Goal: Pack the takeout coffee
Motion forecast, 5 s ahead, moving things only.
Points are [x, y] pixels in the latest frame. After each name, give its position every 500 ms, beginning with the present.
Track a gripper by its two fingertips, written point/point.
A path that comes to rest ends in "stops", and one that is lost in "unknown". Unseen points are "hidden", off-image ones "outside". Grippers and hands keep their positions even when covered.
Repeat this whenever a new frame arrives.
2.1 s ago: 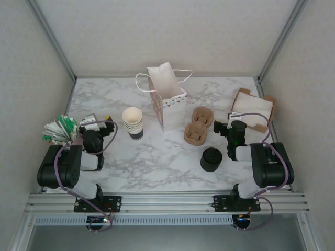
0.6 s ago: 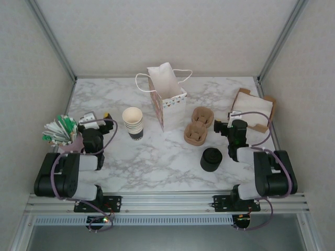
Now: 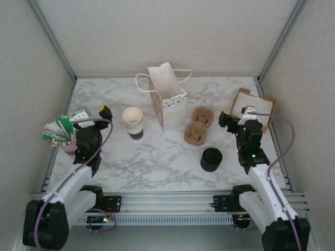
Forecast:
robot's left gripper: [83, 112]/[101, 105] [80, 123]/[94, 115] [89, 127]/[103, 118] [96, 130]/[107, 120] [103, 129]/[112, 121] [106, 126]/[114, 120] [108, 125]/[115, 119] stops
robot's right gripper: [225, 112]/[244, 116] [223, 118]/[239, 124] [207, 124]/[218, 129] [185, 128]/[197, 128] [162, 132]/[175, 127] [147, 121]/[156, 118] [137, 114]/[145, 111] [137, 116]/[143, 114] [139, 116]/[143, 115] stops

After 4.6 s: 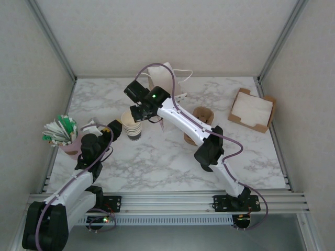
green paper cup: [131, 121] [130, 118] [129, 115] [131, 104] [150, 130] [170, 154] [174, 156] stops
robot's left gripper: [110, 126]/[118, 120] [110, 126]/[117, 120] [110, 126]/[117, 120] [110, 126]/[117, 120] [105, 123]/[116, 118] [124, 125]/[138, 125] [134, 126]/[150, 129] [140, 127]/[157, 132] [152, 130]/[169, 136] [155, 131]/[172, 138] [155, 130]/[172, 137]
robot's right gripper: [141, 116]/[141, 115] [140, 114]/[140, 114] [139, 110]/[139, 110] [143, 99]/[143, 99] [163, 125]/[163, 125] [179, 150]/[179, 150] [181, 152]/[184, 151] [180, 150]/[198, 148] [203, 145]/[225, 148] [215, 146]/[237, 152] [206, 148]/[226, 152]

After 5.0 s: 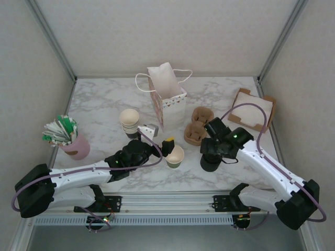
robot's left gripper: [155, 130]/[172, 137] [154, 129]/[171, 137] [154, 129]/[171, 137] [154, 129]/[171, 137] [154, 129]/[171, 137] [154, 129]/[171, 137] [155, 130]/[171, 137] [156, 131]/[170, 137] [162, 132]/[173, 137] [183, 137]/[188, 141] [201, 152]/[203, 154]

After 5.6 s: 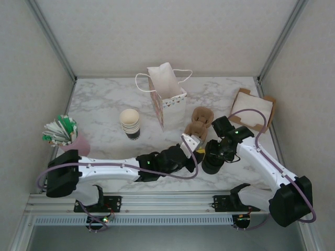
black cup lid: [215, 156] [220, 153] [226, 150] stops
stack of black lids: [213, 163] [218, 160] [223, 157] stops
robot's left gripper: [201, 147]/[204, 150] [198, 137]/[201, 139] [214, 143]/[215, 143] [217, 149]/[218, 149] [216, 154]/[216, 154] stops
robot's right gripper: [209, 154]/[222, 157] [214, 152]/[227, 155] [223, 145]/[235, 152] stops

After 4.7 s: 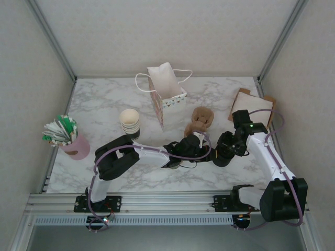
black cup lid: [226, 150] [226, 150] [226, 148] [225, 147] [225, 145] [208, 146] [187, 151] [178, 152] [175, 154] stops
robot's left gripper: [216, 155]/[217, 155] [215, 155]/[217, 155] [215, 156]/[217, 155] [214, 150]/[220, 150] [197, 128]/[210, 131] [154, 125]/[170, 128] [132, 128]/[148, 132] stops
robot's right gripper: [222, 145]/[233, 151] [222, 145]/[233, 151] [222, 145]/[233, 151] [223, 140]/[235, 147] [221, 139]/[232, 145] [203, 140]/[216, 143] [179, 146]/[192, 144] [172, 149]/[185, 146] [168, 152]/[181, 149] stops

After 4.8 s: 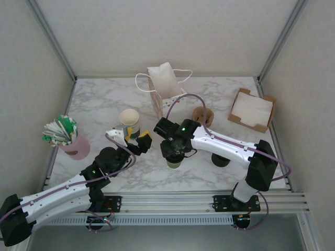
robot's right gripper: [167, 152]/[180, 149] [167, 152]/[180, 149] [168, 153]/[180, 149] [168, 153]/[181, 150] [168, 153]/[181, 150] [168, 153]/[180, 151] [167, 154]/[180, 151] [166, 154]/[179, 151] [164, 156]/[179, 152] [162, 159]/[179, 153] [162, 158]/[180, 152]

